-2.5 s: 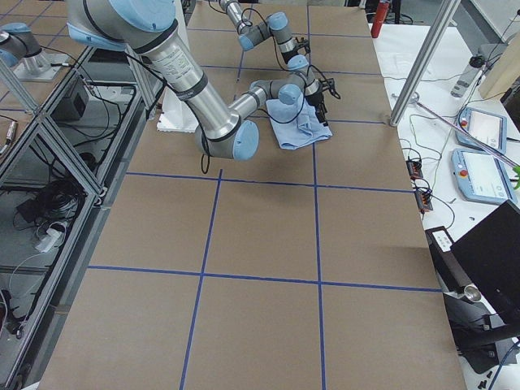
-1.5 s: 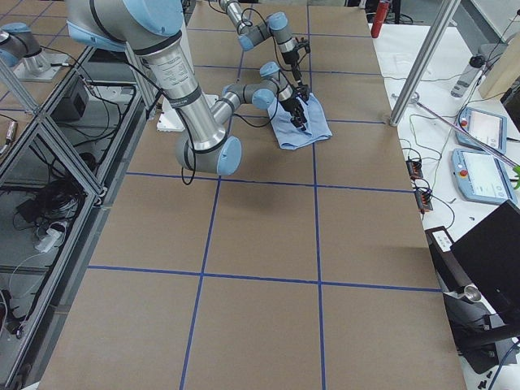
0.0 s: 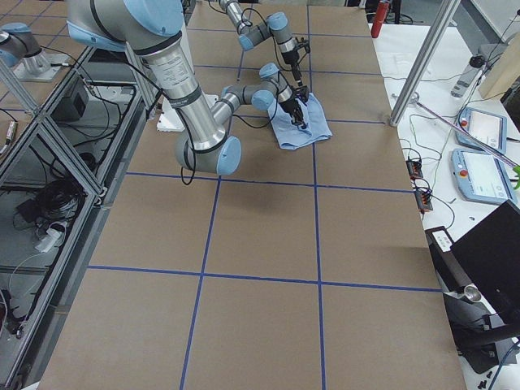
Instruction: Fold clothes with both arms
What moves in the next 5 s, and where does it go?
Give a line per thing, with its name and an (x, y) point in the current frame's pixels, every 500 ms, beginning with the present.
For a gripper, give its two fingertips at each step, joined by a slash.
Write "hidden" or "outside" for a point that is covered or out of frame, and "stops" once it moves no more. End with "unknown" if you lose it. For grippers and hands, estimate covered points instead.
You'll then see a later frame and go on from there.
robot's left gripper: (300, 79)/(301, 87) (300, 79)/(301, 87) (300, 79)/(300, 87) (296, 84)/(298, 93) (295, 92)/(297, 102) (298, 92)/(300, 102) (316, 88)/(320, 98) (330, 77)/(333, 87) (310, 83)/(313, 90) (304, 93)/(306, 95) (306, 91)/(309, 94)
robot's right gripper: (305, 128)/(305, 128) (320, 130)/(320, 130) (325, 129)/(324, 131) (328, 114)/(327, 125) (326, 111)/(326, 124) (326, 113)/(325, 125) (325, 114)/(325, 127) (322, 107)/(322, 121) (319, 109)/(319, 123) stops

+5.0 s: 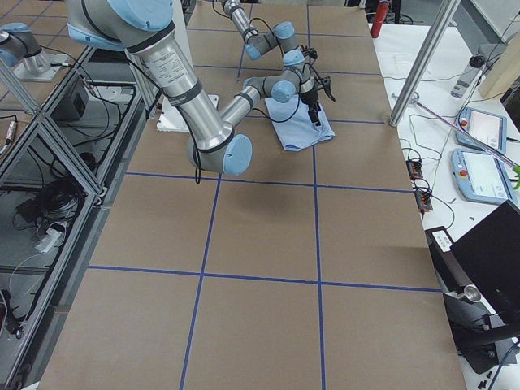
light blue cloth: (300, 121) (300, 121) (300, 121) (300, 121) (300, 121) (300, 120) (303, 116) (307, 112) stops
robot's left gripper: (306, 92)/(308, 94) (309, 90)/(312, 92) (308, 90)/(311, 93) (308, 91)/(311, 93) (308, 93)/(308, 94) (310, 92)/(311, 92) (320, 88)/(320, 88) (329, 84)/(330, 86) (321, 73)/(322, 81) (309, 43)/(305, 52) (304, 4)/(298, 14)
robot's right gripper: (319, 112)/(319, 125) (319, 114)/(319, 127) (319, 114)/(318, 127) (319, 114)/(318, 127) (319, 114)/(319, 127) (319, 114)/(318, 127) (319, 114)/(318, 127) (319, 114)/(318, 127) (322, 116)/(323, 130) (333, 138)/(339, 153) (322, 192)/(332, 214)

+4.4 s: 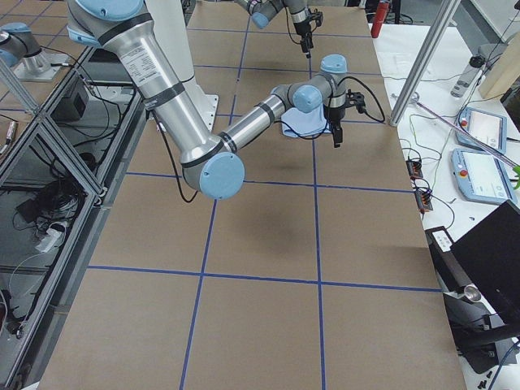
robot's left gripper: (311, 50)/(309, 59) (304, 11)/(298, 21) outside/(294, 2) outside/(281, 0) stops
robot's right gripper: (332, 132)/(336, 147) (327, 179)/(337, 199) (292, 232)/(300, 258) (278, 247)/(282, 275) (277, 247)/(281, 276) (277, 246)/(281, 274) (278, 245)/(281, 273) (279, 240)/(283, 268) (278, 238)/(283, 266) stops

